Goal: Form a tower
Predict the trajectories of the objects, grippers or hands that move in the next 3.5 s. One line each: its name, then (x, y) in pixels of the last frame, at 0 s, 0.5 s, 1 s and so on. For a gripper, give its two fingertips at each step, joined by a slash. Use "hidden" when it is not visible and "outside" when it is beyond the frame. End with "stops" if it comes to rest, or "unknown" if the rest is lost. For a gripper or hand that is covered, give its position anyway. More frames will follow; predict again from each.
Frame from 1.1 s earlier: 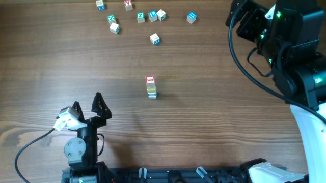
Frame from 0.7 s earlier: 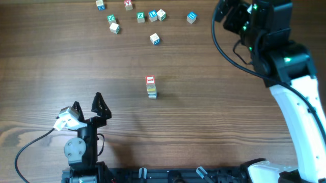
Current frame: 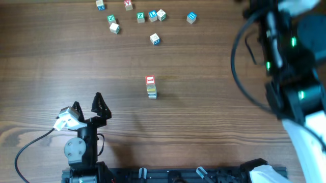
robot's right gripper: outside (255, 50)/(278, 54) (247, 81)/(267, 81) (246, 88)/(265, 87) (233, 92)/(253, 95) stops

